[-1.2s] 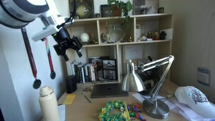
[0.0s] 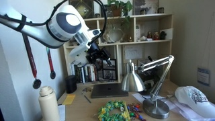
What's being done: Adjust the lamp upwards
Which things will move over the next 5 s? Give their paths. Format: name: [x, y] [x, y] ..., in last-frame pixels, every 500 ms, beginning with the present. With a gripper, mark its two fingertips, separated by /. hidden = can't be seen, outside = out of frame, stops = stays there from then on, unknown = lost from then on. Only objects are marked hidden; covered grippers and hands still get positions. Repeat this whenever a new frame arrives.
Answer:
silver desk lamp: [148, 87] [148, 87] [148, 87] [148, 87] [148, 87] [148, 87] [149, 85] [150, 82] [150, 79] [151, 76] [152, 75]
gripper: [110, 64]/[99, 67] [120, 64]/[110, 67] [127, 68]/[117, 70] [133, 69]/[123, 70] [137, 68]/[128, 70] [135, 70]/[129, 71] [137, 65]/[131, 66] [137, 58]/[132, 59] [139, 48]/[133, 50] [140, 42]/[135, 44] [142, 41]/[137, 42]

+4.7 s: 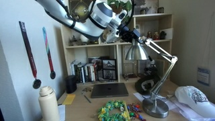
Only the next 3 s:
gripper: [141, 42]/[135, 44] [144, 39]/[138, 41] [145, 37]/[138, 39] [144, 35]/[136, 39] [142, 26]/[134, 31] [131, 14]/[122, 22] [113, 15]/[105, 23]

